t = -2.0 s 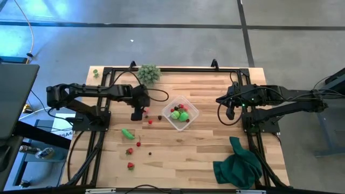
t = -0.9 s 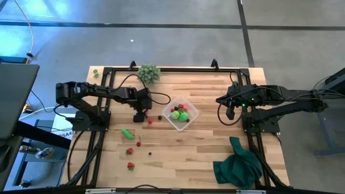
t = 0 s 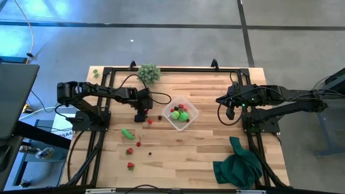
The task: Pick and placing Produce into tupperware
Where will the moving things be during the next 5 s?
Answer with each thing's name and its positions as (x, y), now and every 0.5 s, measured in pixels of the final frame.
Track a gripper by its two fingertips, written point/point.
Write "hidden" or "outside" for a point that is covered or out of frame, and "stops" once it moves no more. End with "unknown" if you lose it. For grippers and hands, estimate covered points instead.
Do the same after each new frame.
pink-red strawberry: (146, 110) (146, 110) (146, 110) (146, 110) (147, 110) (163, 100) hidden hidden hidden (175, 108) (175, 108)
robot's left gripper: (148, 109)/(147, 113) (148, 109)/(147, 113) (148, 108)/(147, 113) (147, 108)/(147, 112) (149, 109)/(149, 113) (166, 99)/(166, 103) (178, 100)/(176, 104) (177, 108)/(175, 112) (176, 108)/(175, 112) (177, 107)/(174, 113) (167, 98)/(165, 103)

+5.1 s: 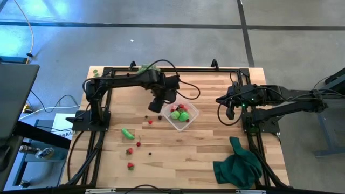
robot's left gripper: (164, 98)/(162, 103) (150, 107)/(148, 111) (144, 114)/(142, 118) (145, 115)/(144, 119) (147, 115)/(146, 120) (149, 116)/(147, 121) (147, 117)/(145, 121) (146, 117)/(145, 121) (147, 118)/(147, 120) (148, 117)/(148, 119) (155, 113)/(155, 115)

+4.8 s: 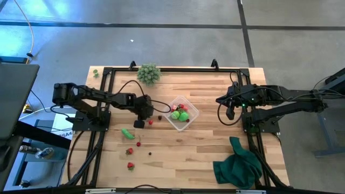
robot's left gripper: (150, 116)/(150, 117) (167, 107)/(166, 109) (180, 109)/(179, 111) (179, 111)/(178, 113) (179, 111)/(178, 114) (176, 110)/(175, 114) (161, 100)/(159, 105) (151, 112)/(151, 117) (148, 119)/(148, 124) (151, 125)/(151, 130) (152, 123)/(152, 127)

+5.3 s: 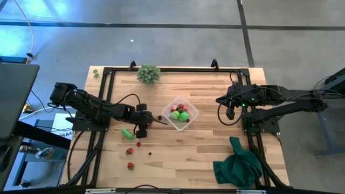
red raspberry: (150, 122) (150, 122) (150, 122) (150, 122) (150, 122) (150, 122) (150, 122) (150, 122) hidden hidden (181, 99)
robot's left gripper: (150, 121)/(150, 125) (150, 117)/(150, 124) (150, 118)/(150, 126) (152, 119)/(152, 126) (152, 119)/(152, 127) (152, 121)/(152, 125) (152, 121)/(152, 125) (152, 121)/(153, 125) (159, 120)/(159, 124) (176, 107)/(175, 111) (184, 98)/(183, 102)

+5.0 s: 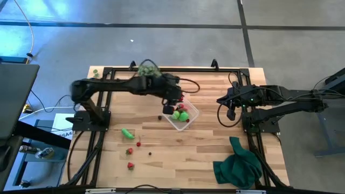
red raspberry: (181, 99) hidden hidden hidden hidden (177, 109) stops
robot's left gripper: (184, 98)/(183, 102) (181, 111)/(179, 114) (180, 110)/(179, 114) (181, 109)/(179, 115) (172, 104)/(169, 110) (151, 112)/(148, 118) (131, 121)/(128, 127) (130, 132)/(125, 136) (129, 132)/(124, 137) stops

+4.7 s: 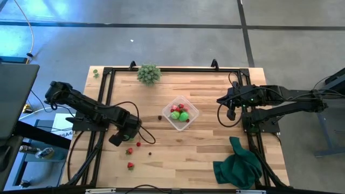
green pea pod: (128, 134) (128, 134) (128, 134) hidden hidden hidden hidden hidden (172, 101) (179, 105) hidden
robot's left gripper: (129, 134)/(125, 139) (127, 134)/(124, 139) (128, 133)/(125, 138) (132, 126)/(129, 132) (134, 125)/(131, 131) (133, 128)/(131, 132) (133, 128)/(131, 132) (144, 125)/(142, 129) (170, 104)/(170, 109) (185, 105)/(183, 109) (180, 113)/(178, 116)

